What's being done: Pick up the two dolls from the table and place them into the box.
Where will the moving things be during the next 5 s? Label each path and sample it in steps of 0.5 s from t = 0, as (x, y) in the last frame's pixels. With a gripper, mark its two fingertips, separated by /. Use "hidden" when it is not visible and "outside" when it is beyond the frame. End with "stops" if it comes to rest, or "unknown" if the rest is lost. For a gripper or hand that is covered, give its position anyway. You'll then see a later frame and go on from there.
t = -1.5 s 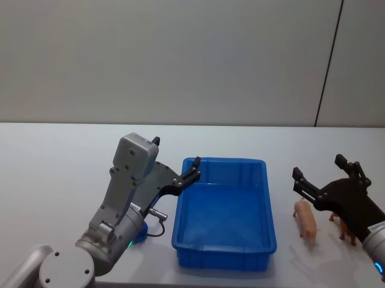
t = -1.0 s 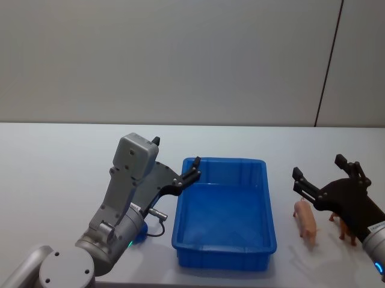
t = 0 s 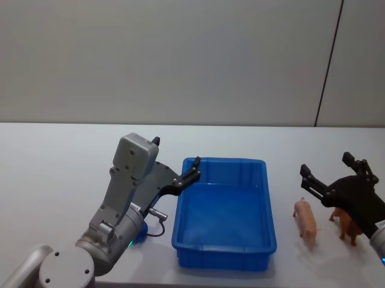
brown toy lion: (347, 223) (347, 223) (347, 223) (347, 223) (347, 223) (348, 219) (342, 199) (312, 177) (271, 199) (230, 221) (245, 233)
robot's right gripper: (301, 171)/(341, 158) (316, 177)/(355, 165) (329, 197)/(367, 184) (335, 212)/(372, 198) (333, 227)/(368, 214) (339, 229)/(358, 221) (336, 204)/(353, 198) (303, 176)/(320, 169) (251, 179)/(266, 170) (224, 195)/(242, 181) (223, 193)/(256, 171)

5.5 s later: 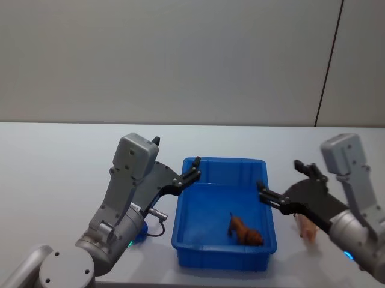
pink toy pig: (306, 221) (306, 221) (306, 221) (306, 221) (306, 221) (304, 220) (299, 197) (281, 172) (243, 194) (231, 199) (230, 199)
robot's right gripper: (259, 187)/(294, 167) (292, 200)/(328, 183) (302, 227)/(337, 210) (298, 239)/(332, 223) (291, 239)/(321, 225) (293, 232)/(310, 225) (294, 207)/(307, 202) (273, 176)/(286, 170) (229, 185)/(247, 175) (215, 188)/(247, 169) (242, 184)/(276, 164)

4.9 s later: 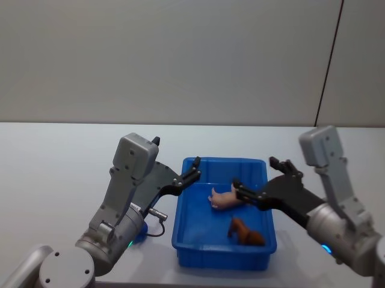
round blue toy: (136, 230) (136, 230) (136, 230) (136, 230) (136, 230) (136, 230) (136, 230) (136, 228) (137, 221) (137, 214) (167, 178)
robot's left gripper: (156, 139)/(194, 158) (156, 139)/(194, 158) (147, 143)/(186, 162) (124, 166)/(164, 182) (114, 192)/(152, 207) (113, 208)/(148, 223) (113, 215)/(146, 230) (119, 216)/(147, 229) (128, 219)/(144, 227) (131, 204)/(145, 212) (165, 168)/(175, 175)
robot's right gripper: (235, 183)/(269, 164) (262, 186)/(295, 166) (271, 187)/(305, 166) (273, 187)/(307, 166) stops

